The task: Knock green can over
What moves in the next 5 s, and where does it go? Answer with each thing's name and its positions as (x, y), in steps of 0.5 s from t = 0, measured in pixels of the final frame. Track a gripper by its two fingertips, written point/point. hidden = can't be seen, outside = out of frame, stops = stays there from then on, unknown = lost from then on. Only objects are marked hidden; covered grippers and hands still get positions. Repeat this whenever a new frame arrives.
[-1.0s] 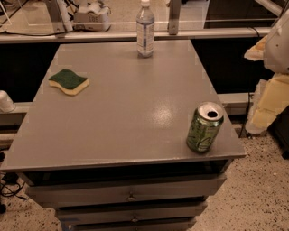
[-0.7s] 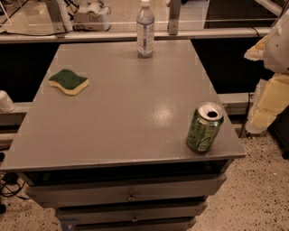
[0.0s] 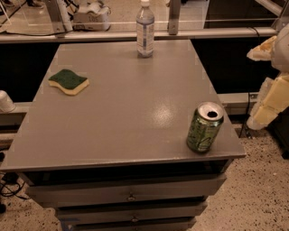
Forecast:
green soda can: (205, 128) (205, 128) (205, 128) (205, 128) (205, 128) (205, 128) (205, 128) (204, 125) (202, 114) (191, 101) (176, 98)
robot gripper: (252, 126)/(248, 55) (238, 124)/(240, 65) (231, 128)/(229, 77) (226, 135)/(219, 88) (222, 145)/(211, 94) (208, 148)/(203, 99) (193, 136)/(197, 108) (191, 130)/(196, 105) (190, 119)/(193, 96) (178, 109)/(181, 85) (163, 110)/(164, 85)

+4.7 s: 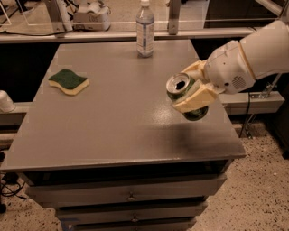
green soda can: (187, 97) (170, 99) (165, 105) (168, 113) (173, 118) (172, 122) (171, 125) stops
robot gripper: (174, 106)/(177, 81) (158, 112)/(158, 87) (156, 122)/(155, 96) (161, 131)/(160, 105) (165, 135)/(164, 110) (169, 145)/(165, 104) (173, 154)/(165, 97) (178, 150)/(169, 96) (183, 146)/(173, 94) (190, 139)/(179, 89) (202, 125)/(189, 78)

